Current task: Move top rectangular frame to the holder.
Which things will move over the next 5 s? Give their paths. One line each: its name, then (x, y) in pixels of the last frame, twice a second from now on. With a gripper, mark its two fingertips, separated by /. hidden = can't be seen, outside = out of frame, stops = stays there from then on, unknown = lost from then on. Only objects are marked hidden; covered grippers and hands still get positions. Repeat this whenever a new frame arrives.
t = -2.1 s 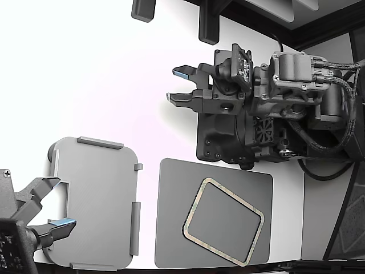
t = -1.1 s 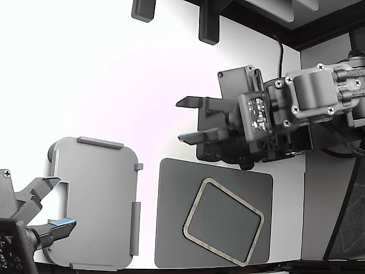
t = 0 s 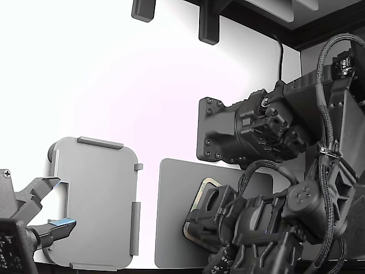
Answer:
tan rectangular frame: (224, 222) (224, 222) (224, 222) (224, 222) (224, 222) (224, 222) (224, 231) (228, 244) (215, 255) (180, 251) (136, 235)
right gripper: (186, 219)/(202, 231) (182, 217)/(199, 228) (180, 216)/(197, 225) (184, 215)/(195, 221) (185, 213)/(192, 217) (186, 214)/(192, 217) (188, 214)/(192, 217) (192, 226)/(197, 230) (182, 230)/(186, 234) (157, 212)/(160, 216) (129, 177)/(130, 182)

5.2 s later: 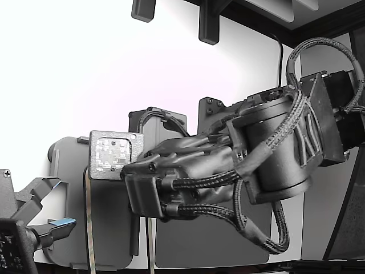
tan rectangular frame: (119, 228) (103, 213) (101, 206) (100, 204) (99, 204) (99, 204) (98, 204) (98, 204) stops
right gripper: (118, 163)/(119, 168) (104, 150)/(104, 155) (102, 145)/(102, 150) (102, 144)/(102, 149) (101, 144)/(101, 149) (100, 144)/(100, 149) (100, 145)/(100, 150) (99, 145)/(99, 150) (99, 144)/(99, 152) (98, 143)/(97, 158) (111, 112)/(106, 133)

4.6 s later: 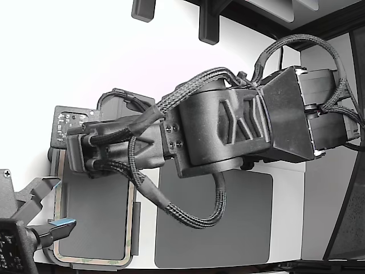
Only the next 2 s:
right gripper: (98, 142)/(97, 159) (115, 104)/(108, 127) (131, 66)/(119, 94) (153, 62)/(142, 89) (177, 66)/(169, 91)

